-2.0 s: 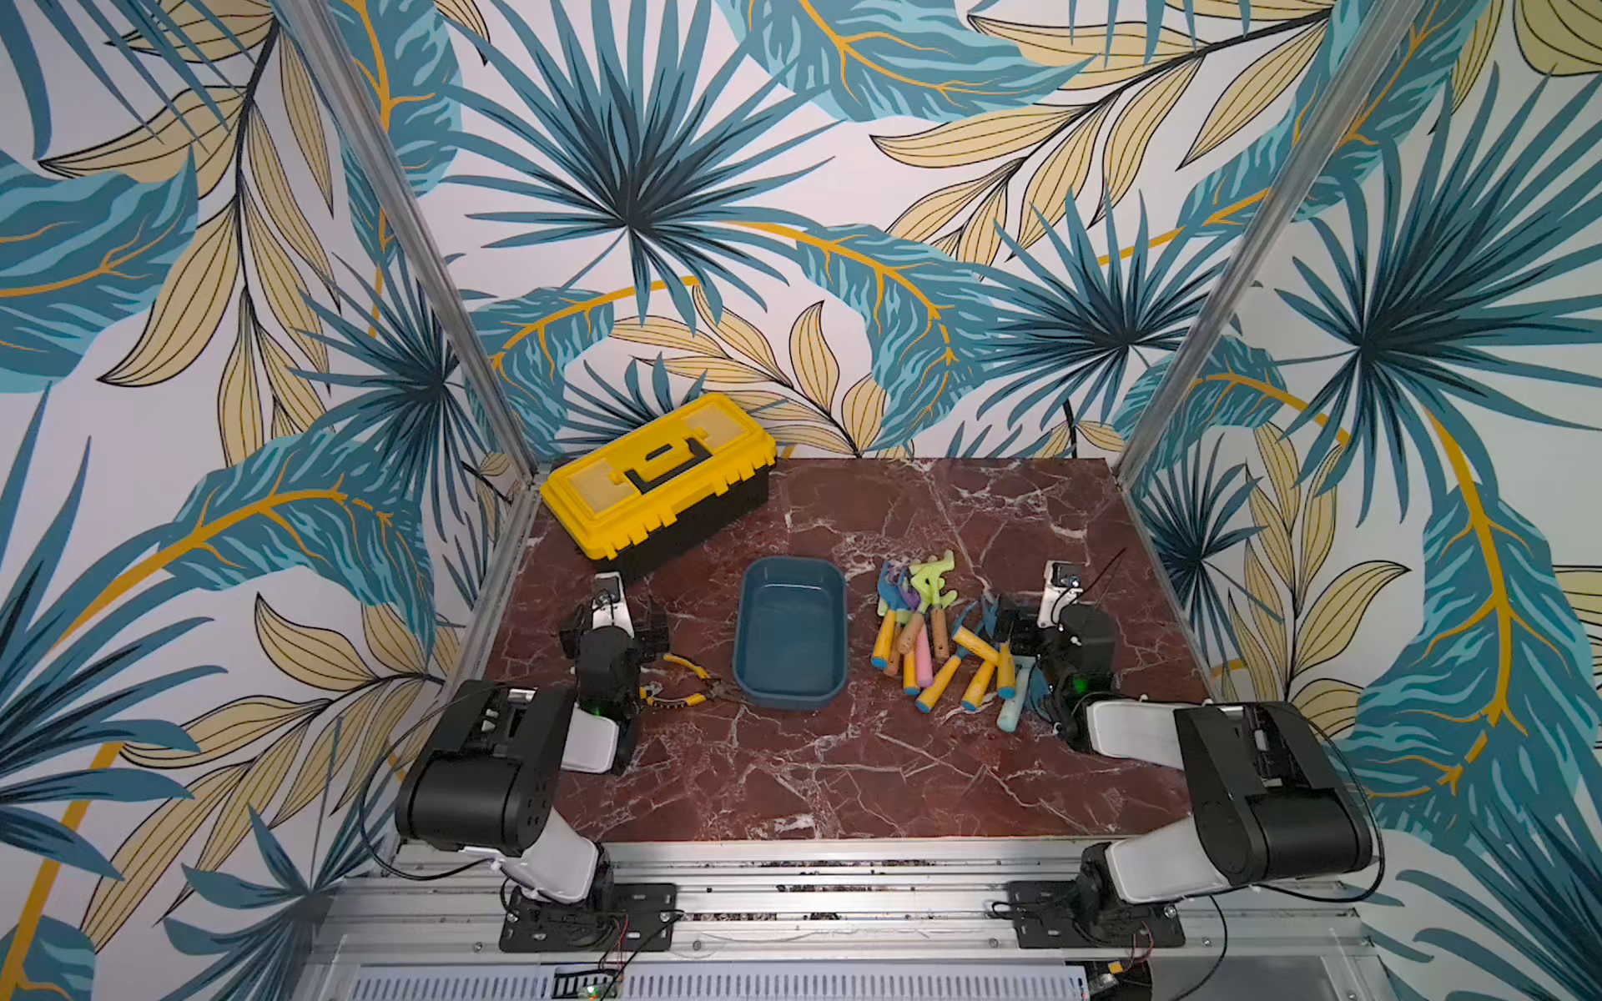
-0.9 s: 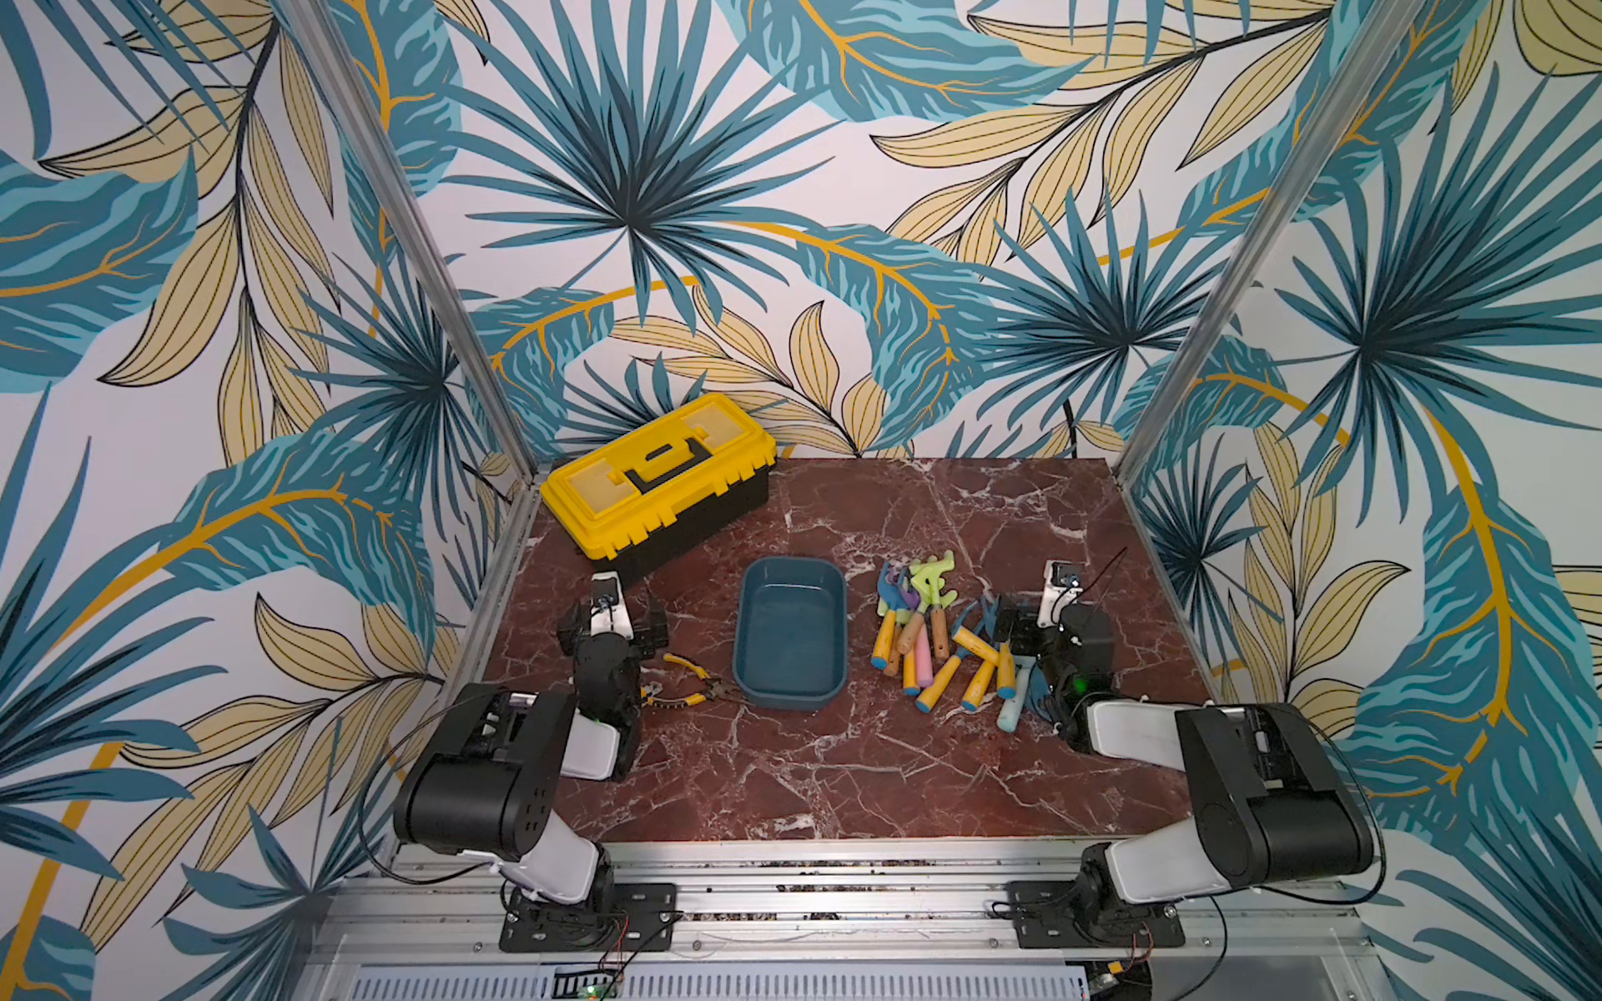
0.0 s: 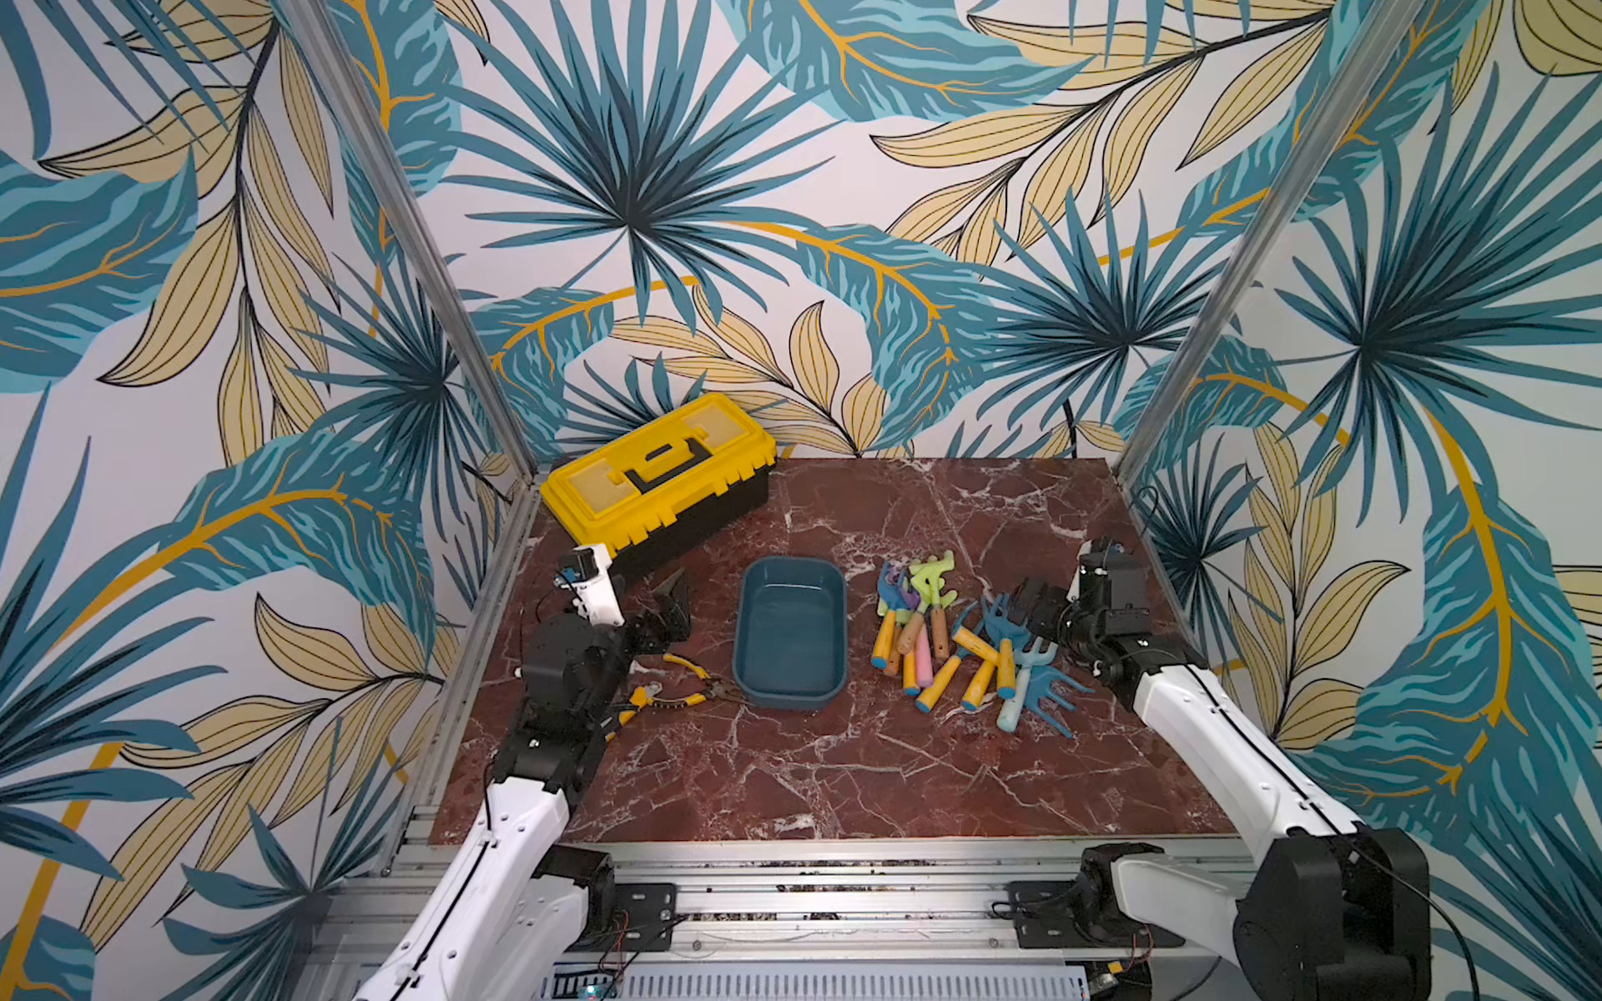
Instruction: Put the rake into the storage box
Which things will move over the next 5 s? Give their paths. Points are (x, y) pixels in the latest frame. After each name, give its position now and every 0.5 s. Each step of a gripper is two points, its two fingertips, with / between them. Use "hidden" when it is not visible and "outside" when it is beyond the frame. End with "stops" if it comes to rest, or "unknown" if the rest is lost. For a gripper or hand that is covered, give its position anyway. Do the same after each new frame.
blue fork with yellow handle: (1006, 641) (1004, 641) (1003, 643) (1001, 645) (971, 606) (850, 602) (818, 611) (813, 622) (829, 616) (811, 618) (798, 616)
robot's left gripper: (623, 579)/(686, 574) (636, 621)/(688, 606) stops
robot's right gripper: (1015, 593)/(1074, 619) (1001, 629)/(1048, 651) (989, 655)/(1022, 667) (995, 657)/(1012, 663) (970, 615)/(987, 620) (834, 606)/(849, 608) (778, 638)/(795, 639) (787, 655)/(803, 656) (822, 633)/(838, 633) (797, 639)/(814, 639) (764, 638)/(805, 638)

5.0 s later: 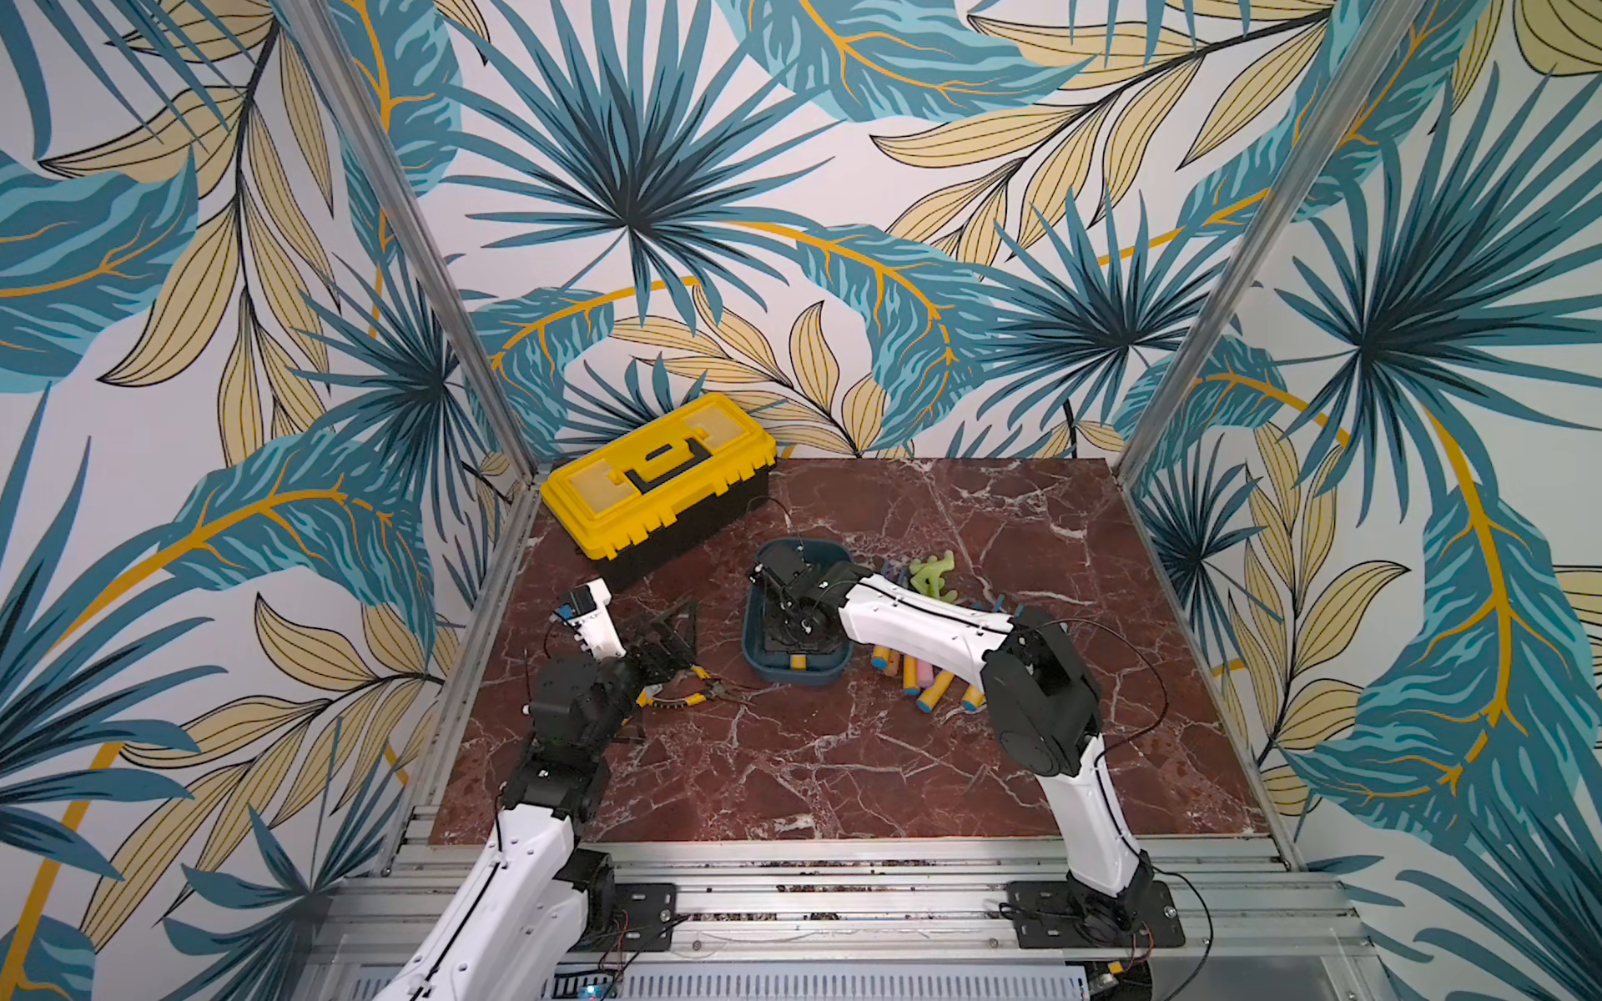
green rake with wooden handle: (934, 606) (934, 606) (934, 606) (934, 606) (934, 606) (935, 605) (941, 603) (946, 593) (931, 573) (946, 626) (879, 558)
robot's left gripper: (646, 614)/(693, 602) (671, 622)/(717, 612) (759, 596)/(812, 592) (868, 596)/(928, 608) (900, 607)/(940, 626) (894, 629)/(927, 647) (904, 641)/(920, 650) (906, 623)/(922, 631) (882, 599)/(898, 608) (888, 636)/(902, 648) (855, 605)/(873, 613)
robot's right gripper: (764, 638)/(805, 638) (819, 595)/(881, 599) (958, 608)/(1019, 630) (1031, 617)/(1095, 651) (1047, 615)/(1111, 653) (1048, 615)/(1113, 653) (1049, 615)/(1113, 653) (1049, 615)/(1112, 653) (1041, 616)/(1104, 653) (1016, 616)/(1078, 647) (999, 620)/(1059, 647)

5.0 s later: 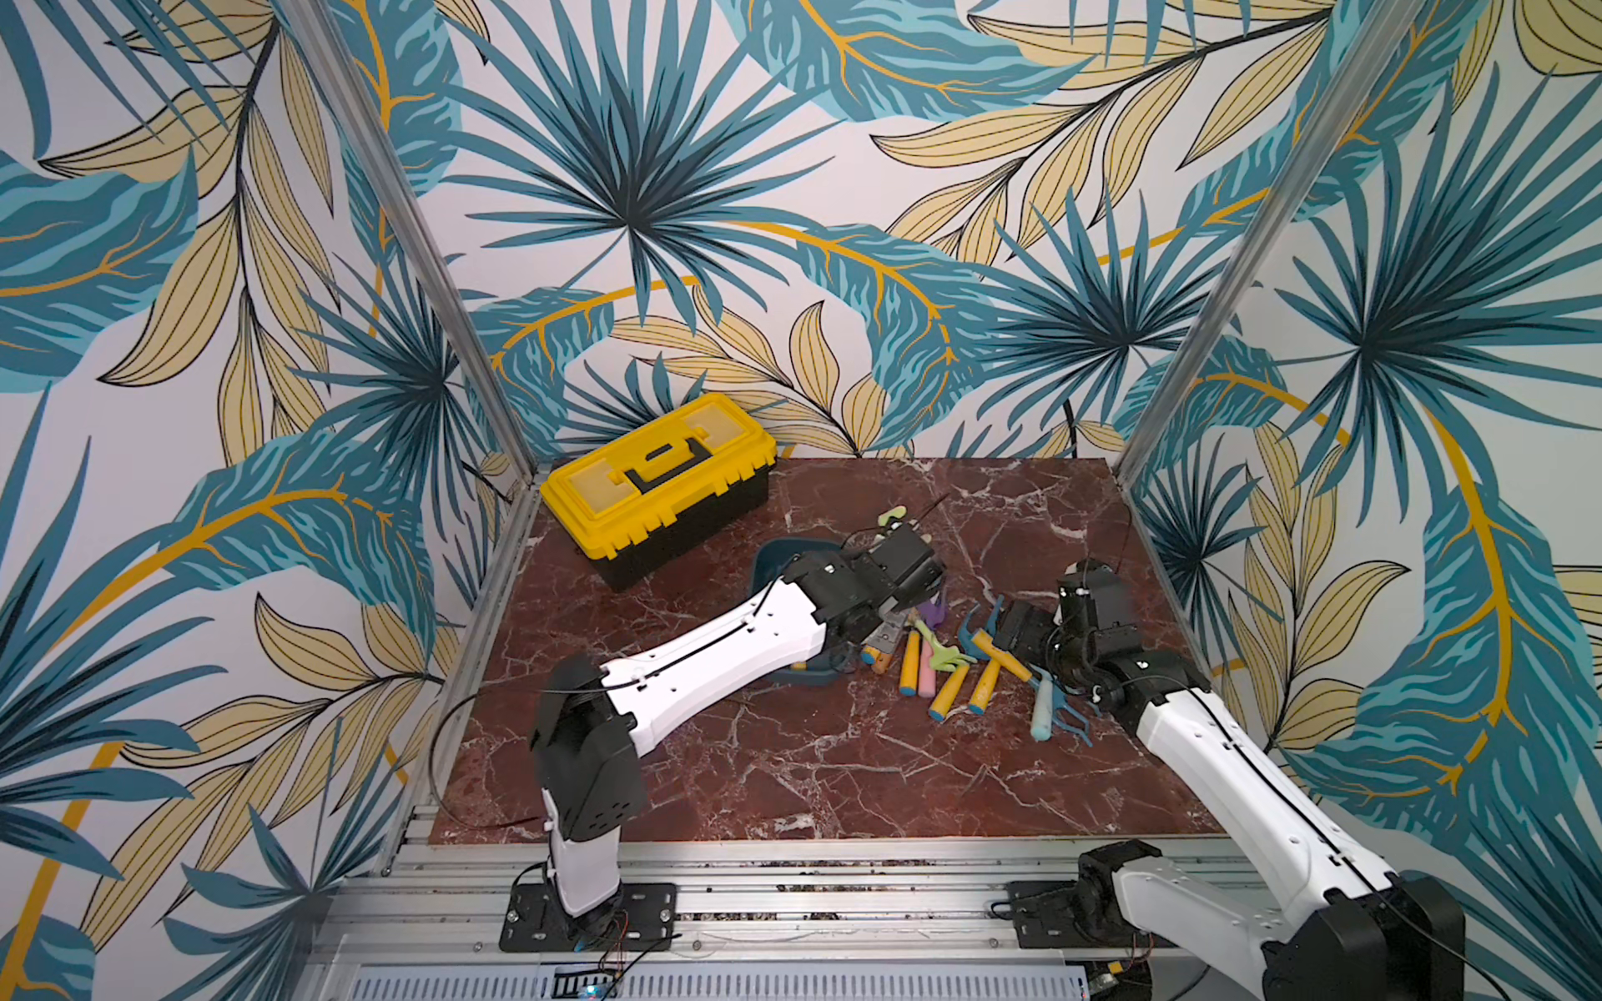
green rake with wooden handle: (879, 558) (791, 596) (778, 603) stops
light blue hand fork: (1044, 683) (1044, 683) (1044, 683) (1044, 683) (1044, 683) (1039, 679) (1018, 652) (943, 612) (836, 597) (816, 604) (814, 608)
robot's left gripper: (854, 605)/(872, 613) (787, 641)/(805, 643) (769, 645)/(787, 646) (757, 630)/(813, 632) (750, 607)/(815, 617) (713, 611)/(778, 616) (700, 607)/(767, 609) (688, 604)/(755, 602) (674, 602)/(743, 598) stops
robot's right gripper: (999, 620)/(1059, 647) (996, 634)/(1058, 662) (1002, 650)/(1065, 681) (1015, 675)/(1071, 709) (1018, 695)/(1065, 724) (1017, 703)/(1041, 719) (1021, 689)/(1038, 701) (926, 630)/(943, 636) (823, 624)/(840, 627) (803, 633)/(821, 635) (800, 634)/(836, 638)

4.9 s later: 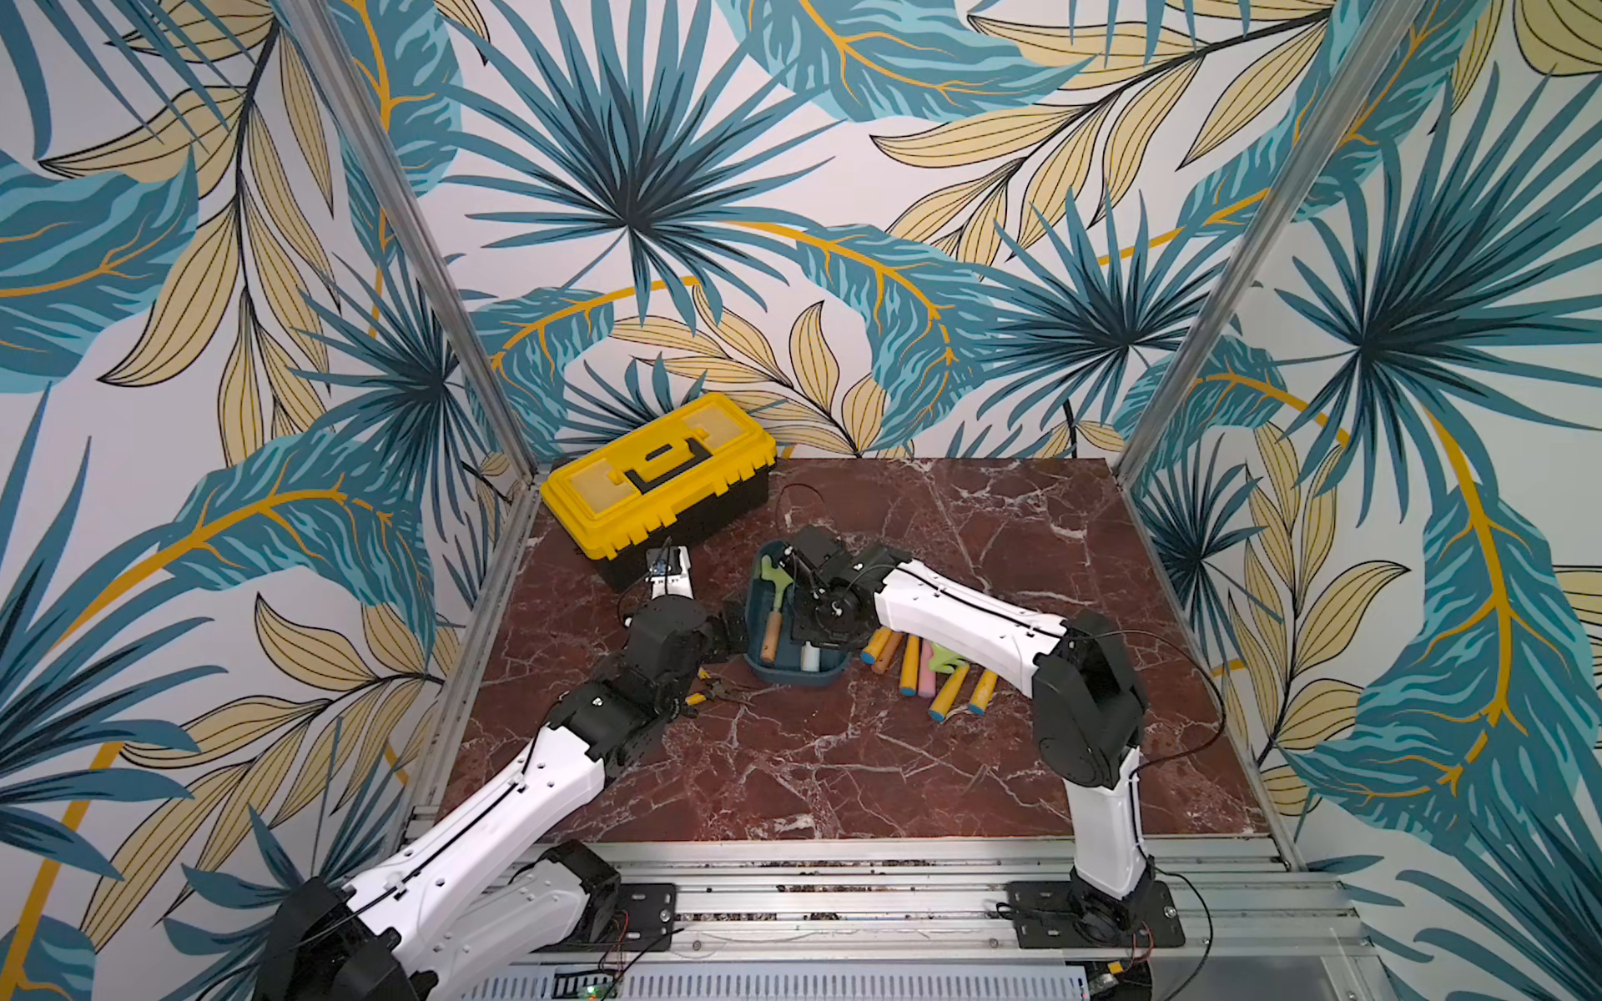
blue claw rake with yellow handle: (1029, 681) (1029, 681) (1029, 681) (1029, 681) (1029, 681) (1030, 682) (1039, 679) (1042, 658) (1017, 625) (921, 597) (828, 593)
robot's left gripper: (667, 601)/(737, 596) (685, 612)/(752, 610) (748, 605)/(810, 607) (826, 591)/(887, 589) (839, 590)/(901, 596) (782, 618)/(844, 633) (775, 606)/(838, 623) (772, 605)/(836, 623) (746, 610)/(810, 619) (685, 609)/(750, 600) (657, 615)/(719, 596)
robot's right gripper: (799, 633)/(833, 637) (819, 611)/(880, 618) (922, 621)/(985, 639) (989, 630)/(1053, 658) (973, 648)/(1015, 700) (997, 631)/(1019, 683) (994, 633)/(1008, 675) (992, 653)/(999, 673) (998, 643)/(1006, 659) (890, 598)/(903, 610) (785, 611)/(801, 618)

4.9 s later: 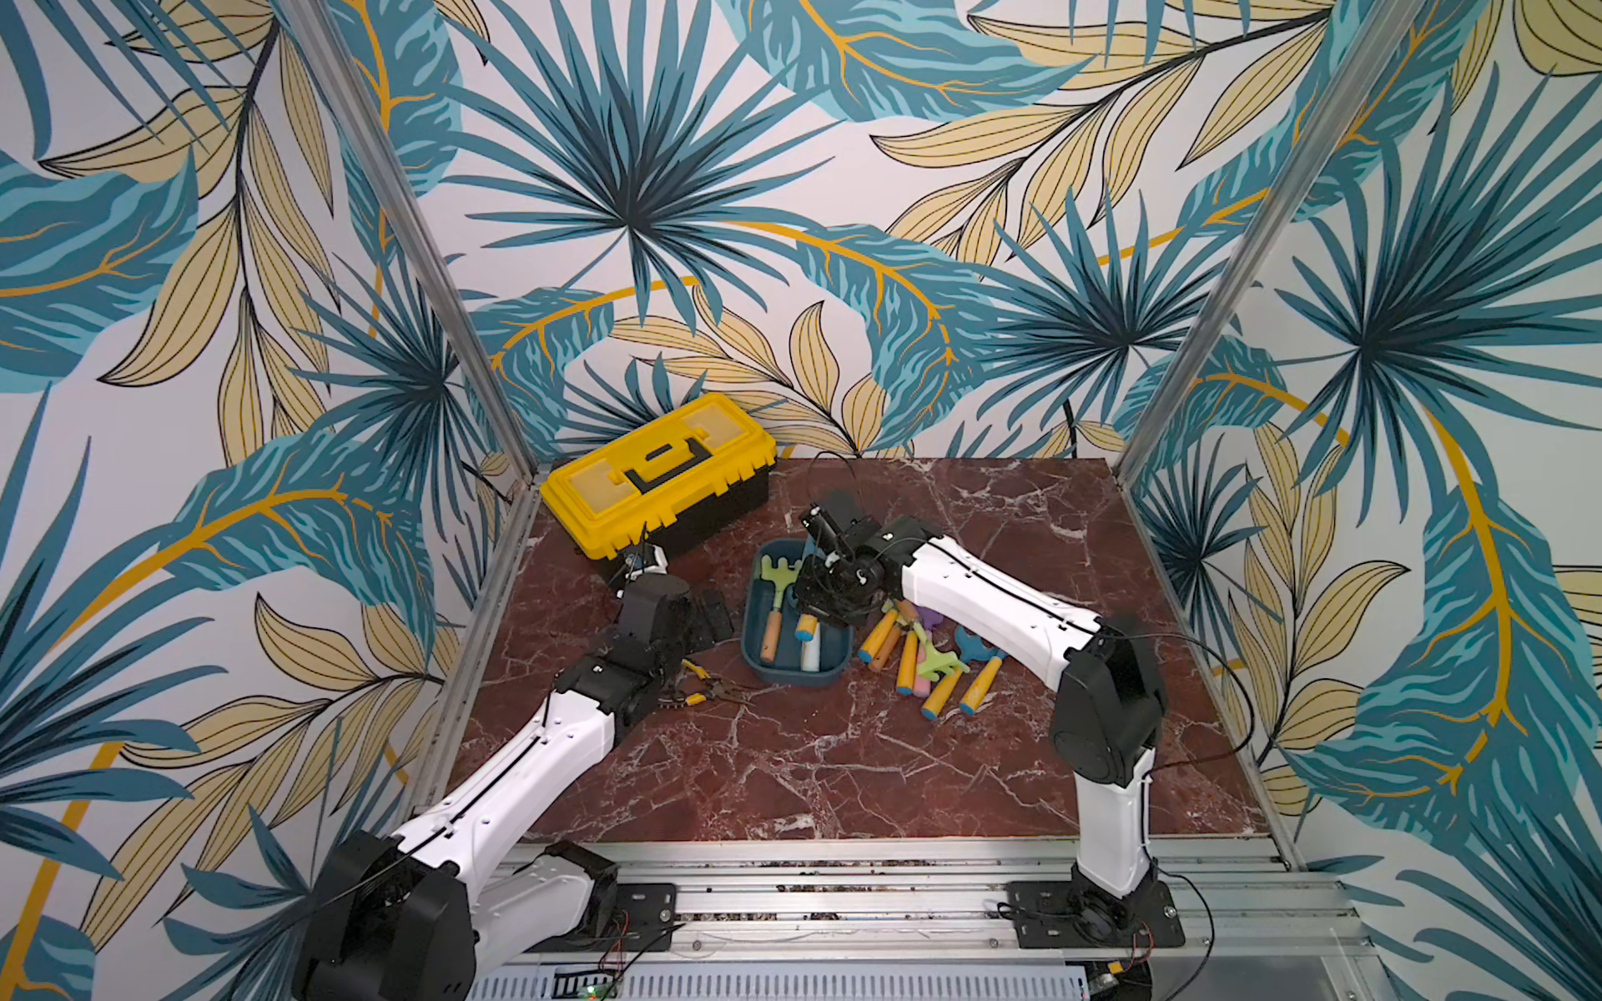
blue claw rake with yellow handle: (834, 591) (806, 605) (786, 616) stops
robot's left gripper: (659, 615)/(721, 597) (652, 611)/(714, 591) (652, 611)/(714, 590) (659, 611)/(720, 592) (661, 610)/(722, 591) (660, 609)/(721, 590) (659, 608)/(720, 589) (659, 608)/(720, 589) (660, 607)/(721, 589) (699, 617)/(756, 606) (751, 610)/(808, 604)
robot's right gripper: (797, 608)/(812, 615) (766, 626)/(782, 633) (753, 634)/(785, 646) (760, 622)/(795, 631) (765, 639)/(792, 646) (774, 636)/(791, 640) (774, 626)/(790, 630) (780, 615)/(797, 620) (763, 623)/(798, 632) (815, 592)/(876, 606) (910, 604)/(967, 618)

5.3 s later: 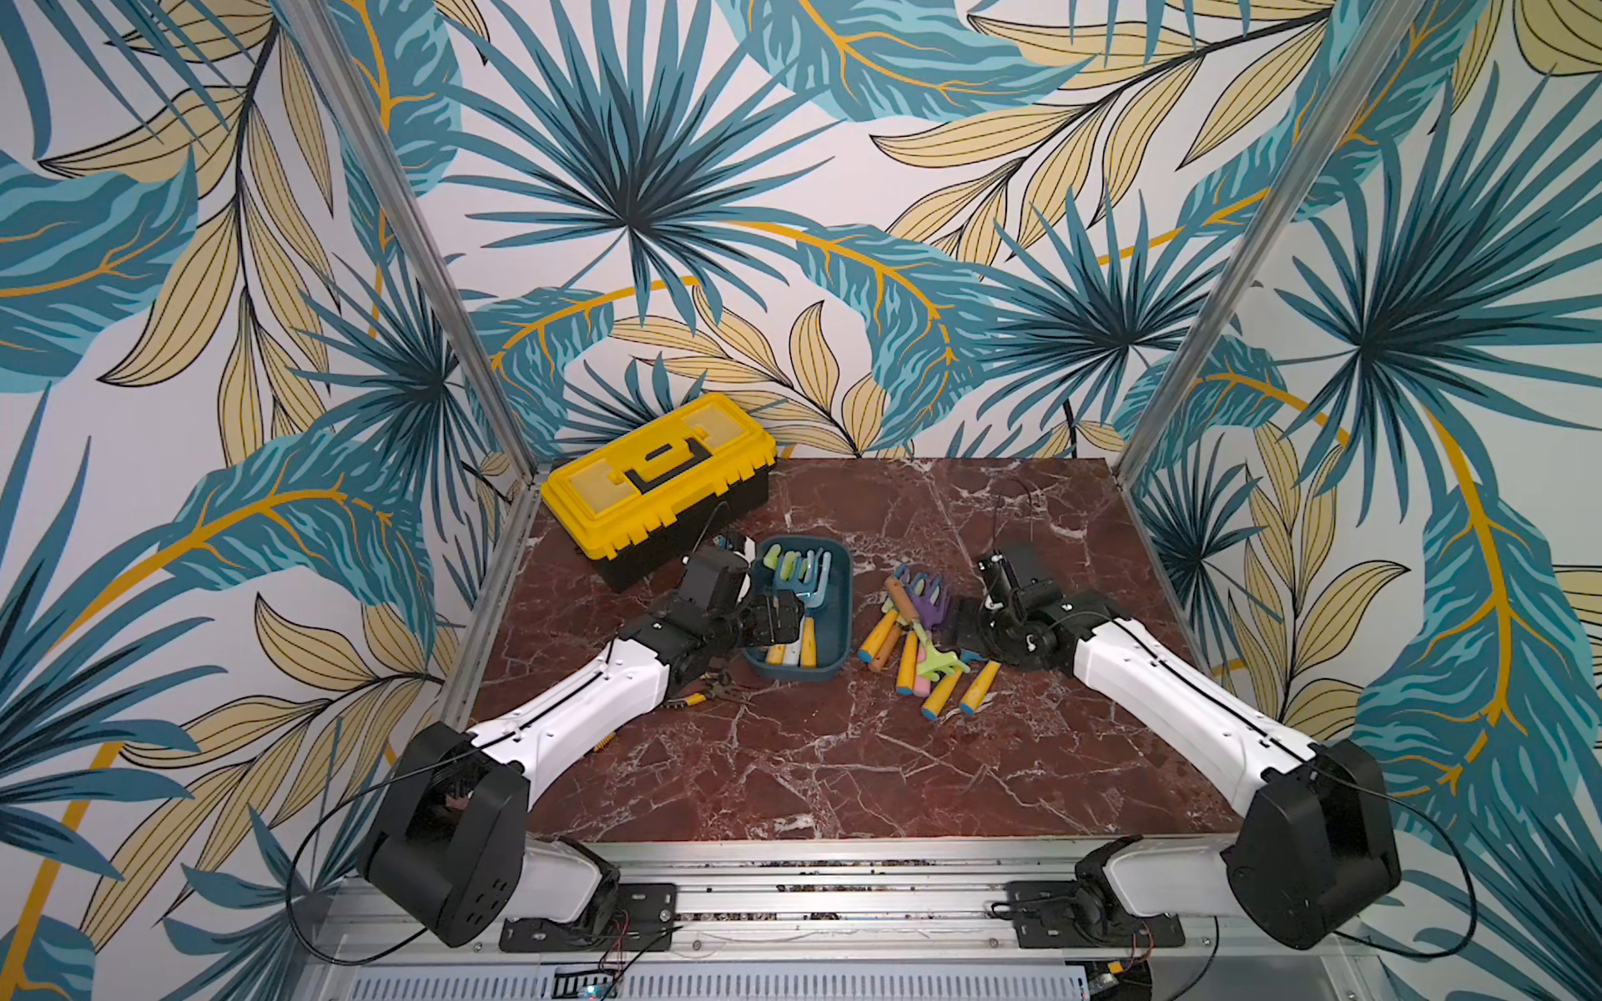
blue rake with yellow handle: (994, 666) (994, 666) (994, 666) (987, 658) (899, 616) (829, 616) stops
robot's left gripper: (744, 611)/(802, 607) (718, 604)/(780, 602) (712, 601)/(775, 598) (711, 601)/(774, 598) stops
robot's right gripper: (944, 628)/(994, 644) (974, 674)/(1007, 693) (967, 680)/(991, 695) (980, 675)/(995, 685) (871, 613)/(888, 619) (801, 636)/(817, 638) (801, 636)/(828, 641) (808, 625)/(843, 631) (805, 647)/(827, 650) (811, 641)/(828, 644) (805, 623)/(821, 625)

